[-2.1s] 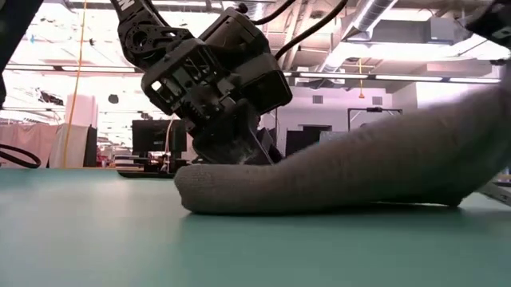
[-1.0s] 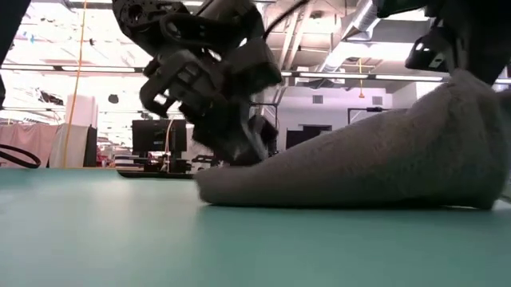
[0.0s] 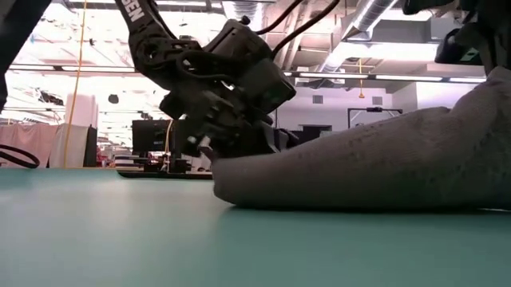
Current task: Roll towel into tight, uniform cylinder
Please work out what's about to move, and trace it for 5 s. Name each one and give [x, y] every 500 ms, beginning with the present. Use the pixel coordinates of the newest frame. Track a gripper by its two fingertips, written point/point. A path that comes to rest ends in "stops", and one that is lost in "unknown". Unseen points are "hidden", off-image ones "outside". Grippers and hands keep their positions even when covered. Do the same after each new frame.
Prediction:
grey towel: [382, 161] [351, 163] [349, 167] [351, 168] [351, 169] [354, 179] [359, 179] [357, 177] [355, 178] [349, 185] [320, 187]
robot's left gripper: [294, 193]/[294, 193] [255, 217]/[255, 217] [262, 209]/[262, 209] [230, 99]/[230, 99] [297, 28]/[297, 28] [303, 135]/[303, 135] [289, 159]/[289, 159] [285, 164]/[285, 164] [286, 162]/[286, 162] [282, 167]/[282, 167] [246, 168]/[246, 168]
robot's right gripper: outside [446, 120]/[446, 121] [445, 161]/[445, 161] [440, 182]/[439, 182] [433, 182]/[432, 182] [430, 182]/[429, 182] [437, 170]/[435, 168] [399, 52]/[397, 57] [375, 101]/[375, 101] [386, 183]/[386, 183] [354, 198]/[354, 198]

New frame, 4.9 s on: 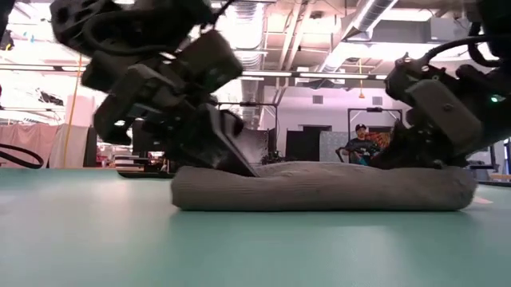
grey towel: [323, 187] [306, 185] [288, 182] [270, 179] stops
robot's left gripper: [245, 190]/[245, 190] [220, 118]/[220, 118] [222, 52]/[222, 52] outside outside outside [109, 28]/[109, 28] [101, 46]/[101, 46] [122, 59]/[122, 59] [120, 28]/[120, 28] [115, 36]/[115, 36]
robot's right gripper: [362, 204]/[362, 205] [324, 183]/[324, 183] [303, 134]/[305, 135] outside outside [416, 12]/[412, 17] [410, 43]/[406, 46] [384, 64]/[383, 66] [366, 77]/[366, 78] [393, 22]/[393, 25] [419, 16]/[416, 20]

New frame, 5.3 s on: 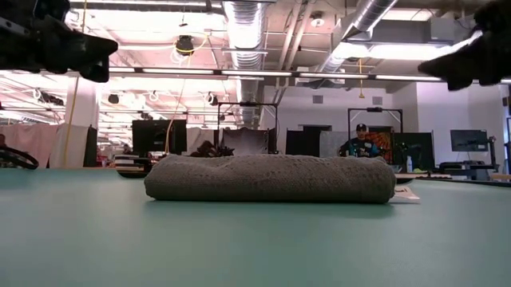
robot's left gripper: [117, 37]/[117, 37] [115, 64]/[115, 64] stops
robot's right gripper: [420, 58]/[418, 60] [414, 74]/[412, 75] stops

